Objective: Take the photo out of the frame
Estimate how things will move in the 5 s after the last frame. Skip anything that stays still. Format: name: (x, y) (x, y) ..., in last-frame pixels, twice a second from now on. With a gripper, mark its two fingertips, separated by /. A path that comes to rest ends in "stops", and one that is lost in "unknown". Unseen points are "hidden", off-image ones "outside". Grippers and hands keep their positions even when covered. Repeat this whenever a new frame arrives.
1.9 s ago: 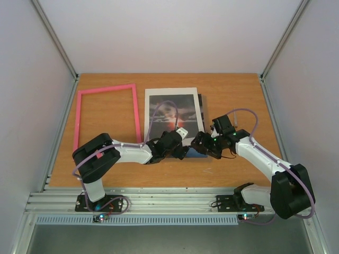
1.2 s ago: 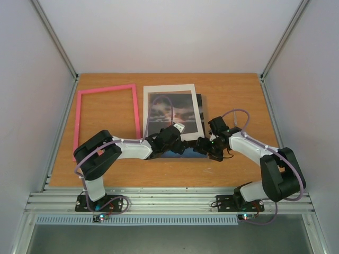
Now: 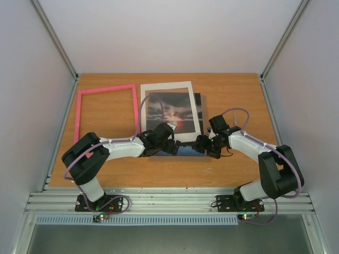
sunset photo: (175, 123) (175, 123) (175, 123) (175, 123) (176, 123) (176, 123) (177, 123) (178, 123) (178, 122) (181, 124) (184, 130)
robot's left gripper: (165, 138)/(181, 146) (163, 146)/(179, 154) (165, 146)/(180, 154) (167, 146)/(181, 154) (168, 146)/(182, 155) (169, 146)/(183, 155) (170, 147)/(183, 155) (171, 146)/(184, 155) (171, 146)/(184, 155) (169, 147)/(183, 155) (164, 145)/(178, 153)
robot's right gripper: (193, 151)/(206, 152) (192, 151)/(206, 152) (191, 148)/(203, 150) (193, 143)/(204, 145) (193, 138)/(202, 140) (195, 129)/(202, 132) (197, 125)/(202, 128) (198, 135)/(202, 138) (201, 139)/(201, 139) (204, 142)/(204, 142) (207, 147)/(208, 147)

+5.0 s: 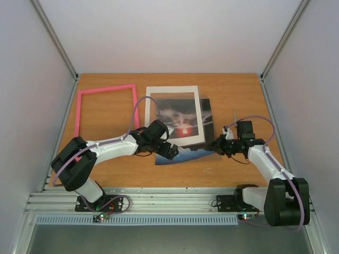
sunset photo: (184, 130) (185, 132) (185, 133) (185, 132) (185, 131) (190, 131) (205, 130) (222, 122) (226, 114) (205, 111) (183, 111)
robot's left gripper: (164, 146)/(179, 153) (159, 144)/(175, 150) (158, 147)/(173, 153) (158, 147)/(173, 153) (158, 147)/(173, 154) (153, 139)/(169, 145) (141, 127)/(158, 132) (123, 118)/(142, 122) (103, 113)/(124, 115) (99, 112)/(121, 113) (97, 112)/(120, 113)
robot's right gripper: (207, 147)/(207, 147) (206, 150)/(210, 150) (207, 142)/(211, 143) (206, 133)/(210, 135) (207, 133)/(207, 133) (211, 129)/(211, 129) (221, 124)/(221, 124) (233, 114)/(233, 114) (230, 103)/(230, 103) (201, 89)/(201, 89) (188, 92)/(188, 92)

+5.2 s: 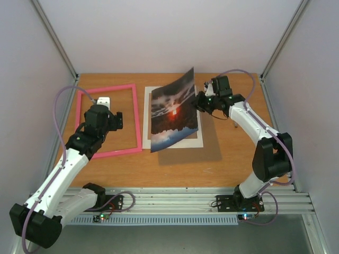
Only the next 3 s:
sunset photo: (174, 112) (177, 119) (178, 122) stops
robot's left gripper: (98, 112)/(120, 113) (98, 112)/(120, 114) (99, 113)/(121, 114) (99, 114)/(121, 114) (90, 116)/(113, 115) (73, 129)/(98, 126) (71, 142)/(95, 137)
robot's right gripper: (190, 104)/(190, 104) (197, 120)/(197, 120) (199, 121)/(200, 122) (201, 124)/(210, 125) (217, 120)/(236, 118) (230, 128)/(253, 123) (232, 137)/(255, 133)

